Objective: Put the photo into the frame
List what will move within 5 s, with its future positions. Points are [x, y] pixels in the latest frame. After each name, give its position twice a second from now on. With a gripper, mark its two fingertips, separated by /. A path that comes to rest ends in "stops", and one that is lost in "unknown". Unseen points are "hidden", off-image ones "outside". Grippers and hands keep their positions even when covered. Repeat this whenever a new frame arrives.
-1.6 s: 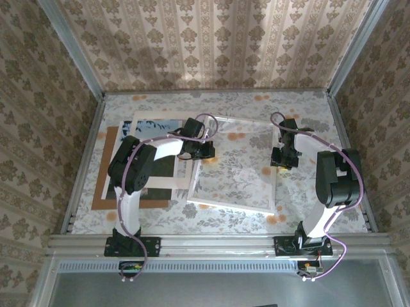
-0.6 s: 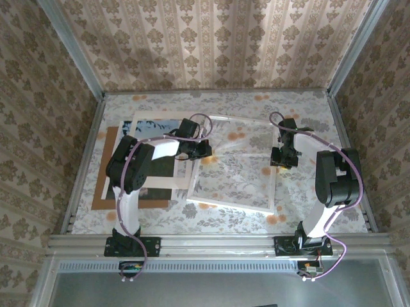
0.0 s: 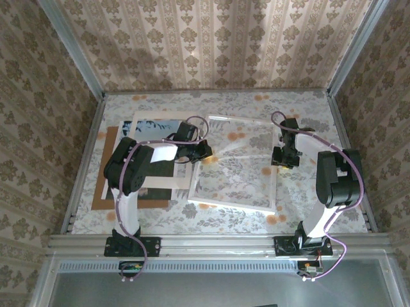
clear plastic pane: [237, 160] [238, 159] [239, 159] [239, 159] [238, 159] [239, 158] [241, 158] [242, 157] [243, 151] [249, 144] [257, 138]
robot's left gripper: [212, 155]/[212, 154] [213, 154]/[213, 154] [212, 154]/[214, 152] [208, 157]/[213, 154] [210, 158]/[210, 157] [211, 154]/[212, 154] [213, 158]/[214, 158] [214, 156]/[215, 155] [218, 143]/[218, 143] [227, 131]/[227, 131] [248, 115]/[248, 115]
robot's right gripper: [276, 165]/[283, 166] [277, 163]/[284, 165] [277, 163]/[284, 165] [277, 163]/[284, 165] [277, 163]/[284, 165] [277, 162]/[284, 164] [277, 161]/[284, 163] [279, 159]/[286, 161] [280, 155]/[288, 157] [285, 143]/[299, 147] [306, 109]/[327, 118]

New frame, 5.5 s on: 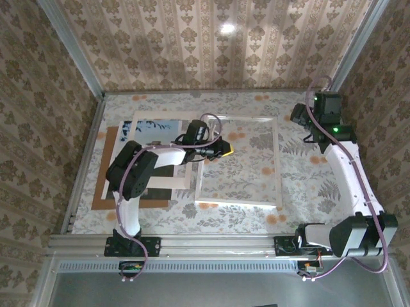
clear plastic pane: [250, 156] [247, 157] [245, 158] [245, 158] [244, 159] [243, 159] stops
robot's left gripper: [233, 150]/[233, 150] [227, 152]/[227, 152] [222, 154]/[223, 154] [221, 158]/[221, 157] [219, 159]/[219, 159] [218, 158]/[219, 157] [219, 156]/[219, 156] [220, 155]/[220, 155] [216, 156]/[216, 155] stops
robot's right gripper: [299, 112]/[320, 119] [282, 134]/[302, 140] [279, 135]/[298, 140] stops

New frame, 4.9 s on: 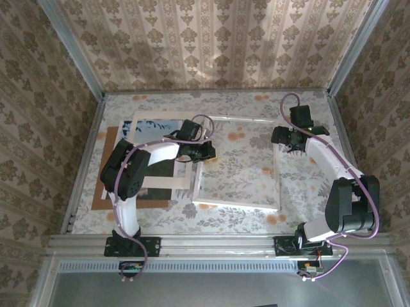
robot's left gripper: [215, 156]/[216, 156] [215, 156]/[215, 156] [213, 156]/[213, 156] [212, 156]/[213, 156] [213, 157]/[213, 157] [211, 158]/[216, 156] [204, 160]/[217, 157] [198, 158]/[214, 157] [192, 155]/[208, 154] [194, 158]/[209, 155] [200, 159]/[215, 156]
robot's right gripper: [277, 137]/[296, 142] [277, 137]/[296, 142] [277, 137]/[296, 142] [277, 137]/[296, 142] [276, 137]/[296, 142] [276, 138]/[296, 142] [276, 138]/[295, 143] [276, 138]/[295, 142] [272, 140]/[291, 145] [263, 149]/[280, 156] [263, 141]/[279, 148]

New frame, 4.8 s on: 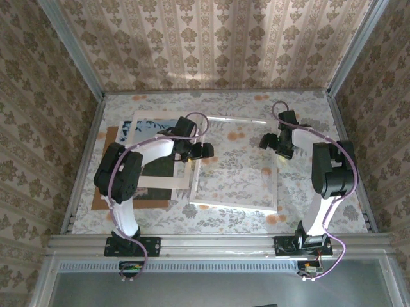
cream mat border: [160, 148] [160, 148] [160, 148] [160, 148] [160, 148] [160, 148] [158, 146] [157, 143] [154, 143] [143, 145] [138, 145]
robot's left gripper: [197, 158]/[212, 155] [197, 161]/[212, 158] [161, 148]/[177, 142] [149, 149]/[165, 141] [137, 148]/[152, 139] [127, 146]/[142, 137] [123, 147]/[139, 140] [129, 146]/[142, 139] [129, 149]/[136, 147] [127, 148]/[128, 148] [103, 142]/[117, 137]
robot's right gripper: [263, 147]/[280, 154] [268, 129]/[286, 135] [214, 177]/[222, 174] [209, 197]/[214, 195] [197, 179]/[205, 177] [175, 152]/[191, 152] [179, 155]/[192, 155] [176, 150]/[187, 152] [174, 150]/[185, 151] [177, 148]/[190, 149] [168, 147]/[182, 147]

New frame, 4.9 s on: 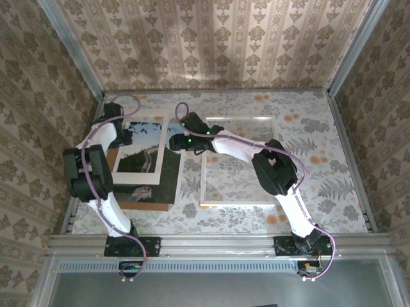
cream mat border: [139, 145] [133, 145] [137, 146] [143, 147] [144, 145] [145, 143] [146, 142] [147, 142] [148, 143] [153, 138] [160, 131]
landscape photo: [149, 161] [149, 161] [154, 161] [159, 160] stops
brown backing board: [139, 166] [139, 166] [144, 166] [149, 166] stops
robot's left gripper: [115, 144]/[125, 142] [92, 152]/[111, 144] [104, 153]/[118, 146] [115, 155]/[128, 145] [105, 151]/[121, 143] [112, 151]/[124, 145] [118, 150]/[125, 147] [119, 150]/[122, 149] [118, 149]/[119, 149] [120, 141]/[120, 141] [132, 129]/[133, 129]
robot's right gripper: [173, 145]/[186, 145] [152, 151]/[167, 151] [156, 150]/[171, 150] [163, 148]/[177, 148] [166, 148]/[179, 148] [165, 147]/[179, 147] [165, 146]/[178, 146] [167, 146]/[178, 147] [167, 147]/[178, 147] [176, 135]/[193, 134] [191, 121]/[205, 126]

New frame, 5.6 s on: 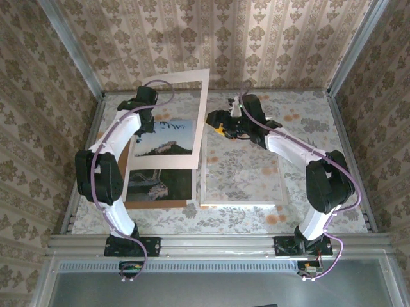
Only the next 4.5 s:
cream mat border: [167, 123] [172, 126] [174, 123] [198, 134] [212, 140] [227, 145] [237, 149] [242, 151] [242, 154] [243, 156]
robot's left gripper: [137, 127]/[138, 127] [138, 126]/[139, 126] [140, 124]/[140, 124] [151, 130]/[162, 131] [163, 133]/[179, 133] [184, 145]/[201, 146] [186, 131]/[204, 133] [181, 131]/[200, 133] stops
robot's right gripper: [205, 121]/[214, 128] [205, 120]/[214, 128] [203, 125]/[207, 128] [235, 132]/[236, 132] [274, 161]/[275, 162] [257, 140]/[257, 140] [274, 147]/[274, 147] [277, 143]/[277, 143] [273, 149]/[273, 149] [273, 150]/[274, 150]

